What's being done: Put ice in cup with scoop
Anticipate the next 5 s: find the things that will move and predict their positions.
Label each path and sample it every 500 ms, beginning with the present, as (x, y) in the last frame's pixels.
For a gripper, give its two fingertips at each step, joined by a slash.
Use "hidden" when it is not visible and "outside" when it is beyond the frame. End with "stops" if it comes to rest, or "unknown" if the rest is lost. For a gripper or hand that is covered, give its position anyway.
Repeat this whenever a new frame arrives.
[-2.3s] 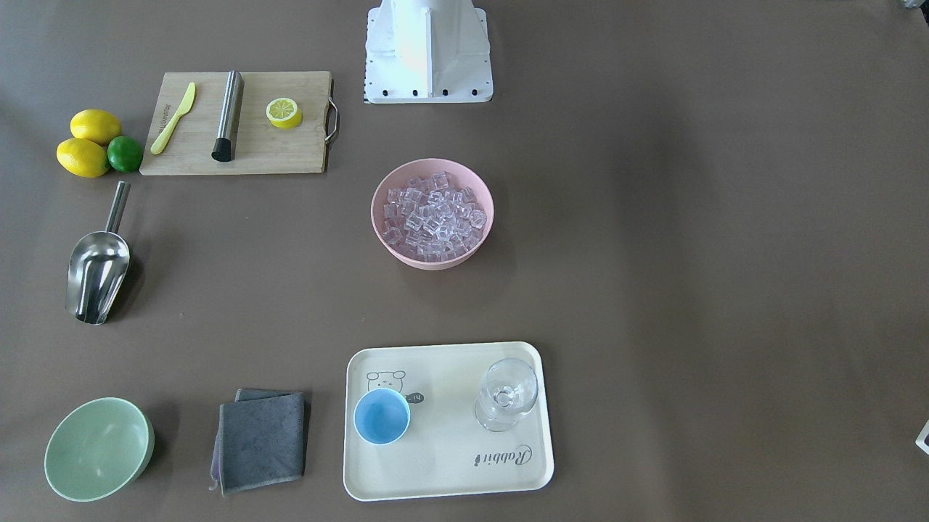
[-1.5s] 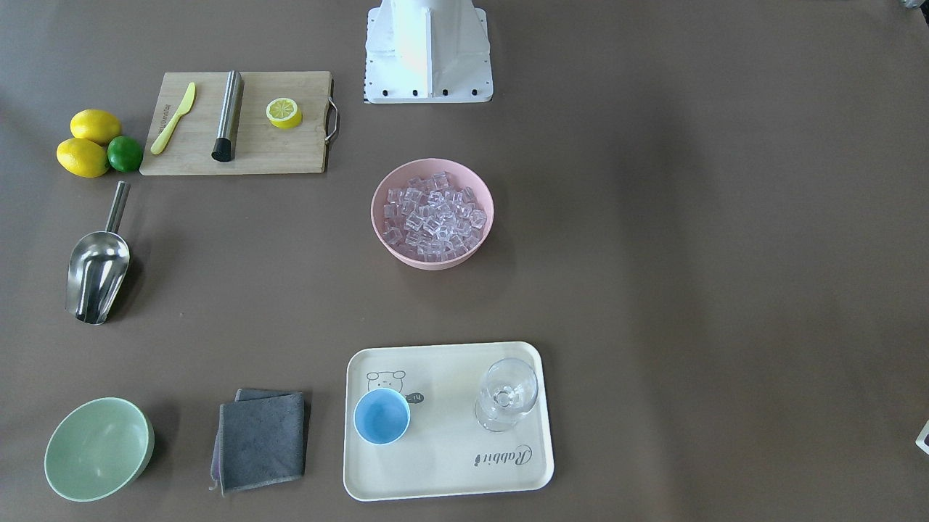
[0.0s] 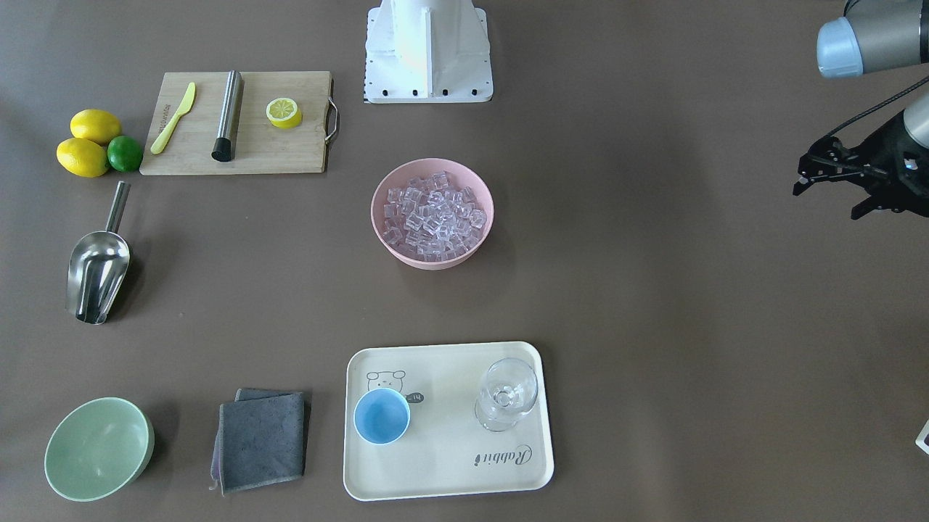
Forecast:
metal scoop: (100, 262) (100, 262) (100, 262) (100, 262) (100, 262) (100, 262) (99, 262) (90, 256) (90, 251) (120, 243) (151, 225)
robot's left gripper: (853, 215)/(799, 194) (734, 219)/(690, 186) (629, 206)/(599, 164) (592, 203)/(570, 159) (560, 220)/(546, 176) (538, 216)/(533, 175) (528, 223)/(524, 183) (512, 244)/(507, 202) (501, 254)/(496, 210) stops
robot's right gripper: outside outside (62, 229)/(13, 221) (120, 218)/(71, 213) (155, 206)/(106, 203) (154, 203)/(105, 199) (146, 204)/(105, 200) (133, 204)/(122, 203) (128, 186)/(115, 186) (129, 190)/(114, 193) (110, 191)/(98, 200)

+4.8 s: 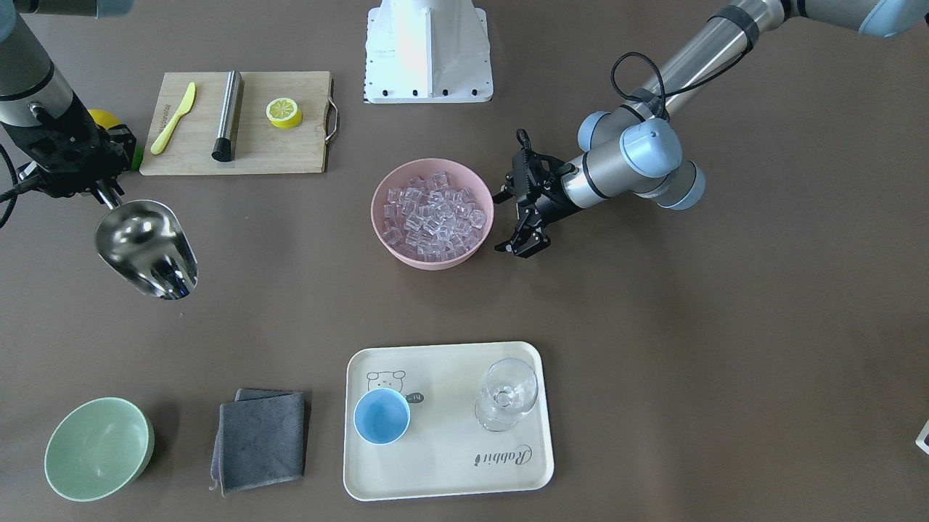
metal scoop: (139, 238) (171, 203) (203, 168) (242, 161) (283, 172) (312, 176) (333, 177) (342, 174) (349, 177) (352, 186) (356, 195)
robot's right gripper: (120, 192)/(105, 199) (89, 177)/(79, 188) (99, 156)/(95, 169) (136, 158)/(136, 173) (187, 169)/(188, 183) (216, 164)/(216, 179) (258, 146)/(258, 160) (262, 138)/(261, 152) (257, 142)/(255, 155) (257, 149)/(255, 162) (267, 160)/(265, 173)

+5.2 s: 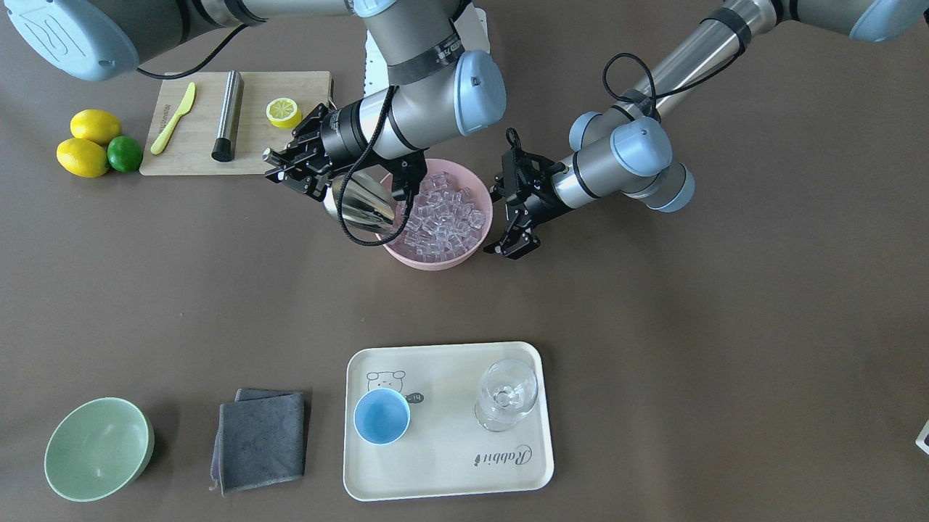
metal scoop: (357, 199) (370, 206) (383, 212) (393, 216) (402, 220) (410, 223) (413, 223) (411, 220) (410, 216) (407, 213) (399, 216)
robot's right gripper: (274, 165)/(272, 177) (292, 176)/(290, 188) (306, 185)/(304, 197) (315, 193)/(313, 204) (330, 203)/(328, 214) (344, 204)/(341, 215) (351, 205)/(348, 216) (341, 199)/(337, 209) (332, 192)/(329, 202) stops

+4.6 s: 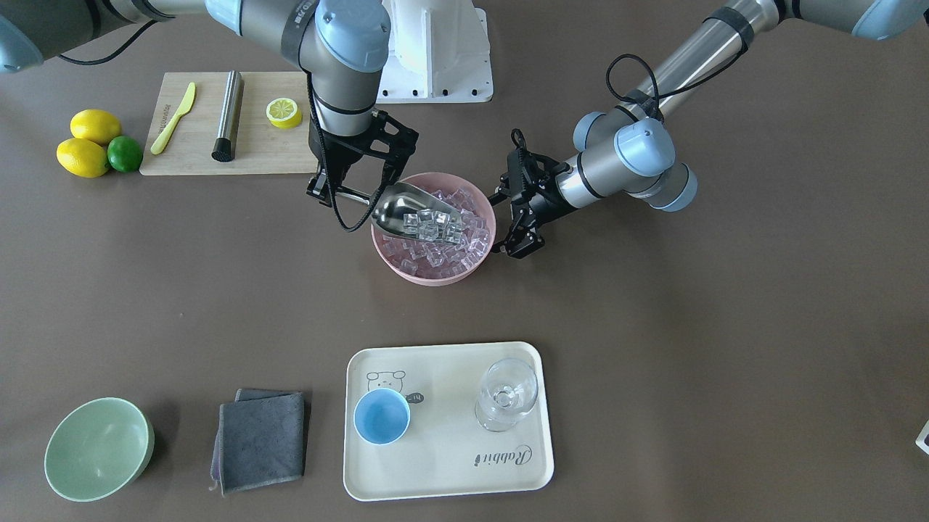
metal scoop: (406, 213) (398, 216) (365, 238) (330, 261) (316, 289) (320, 321) (323, 353) (328, 367) (332, 366) (337, 366) (315, 366)
robot's left gripper: (492, 254)/(488, 211) (493, 255)/(490, 212) (506, 259)/(501, 216) (538, 262)/(528, 217) (578, 262)/(556, 216) (654, 275)/(616, 238) (713, 285)/(668, 254) (825, 269)/(768, 246) outside/(880, 209) outside outside
robot's right gripper: (333, 194)/(328, 203) (338, 194)/(330, 203) (326, 207)/(316, 216) (295, 218)/(284, 226) (269, 225)/(256, 233) (264, 254)/(251, 262) (276, 278)/(262, 286) (281, 288)/(268, 297) (279, 272)/(266, 281) stops

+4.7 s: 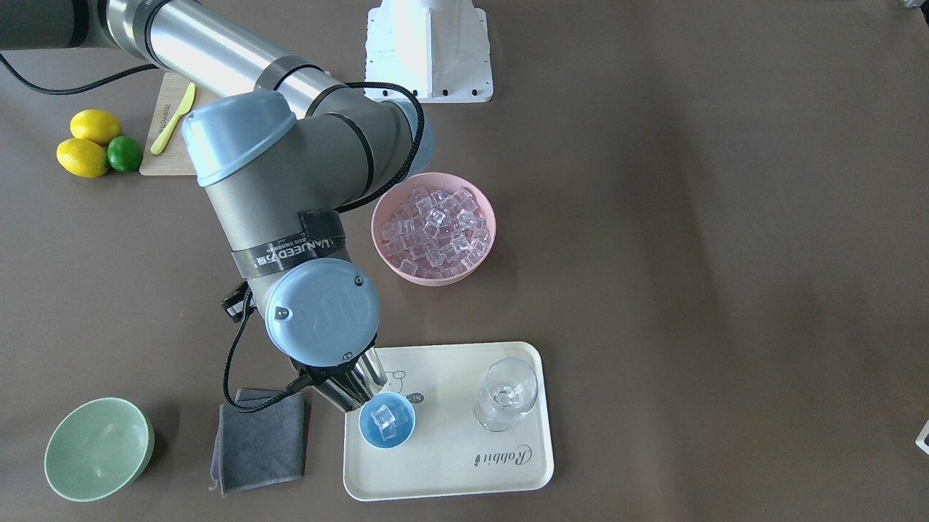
metal scoop: (338, 365) (301, 367) (258, 365) (173, 335) (88, 306) (42, 289) (45, 287) (53, 286) (61, 286) stops
robot's right gripper: (281, 266)/(267, 274) (279, 269)/(265, 278) (207, 273)/(191, 281) (137, 263)/(119, 268) (95, 227)/(80, 227) (84, 217)/(71, 216) (83, 220)/(70, 220) (91, 222)/(79, 221) (102, 223)/(77, 222) (109, 227)/(53, 226) outside

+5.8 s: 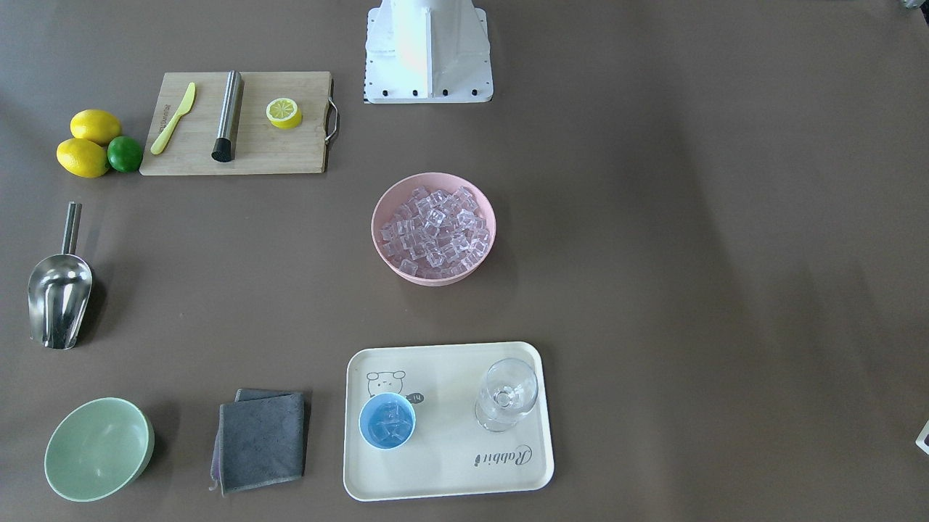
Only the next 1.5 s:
robot's left gripper: outside/(927, 173) outside stops

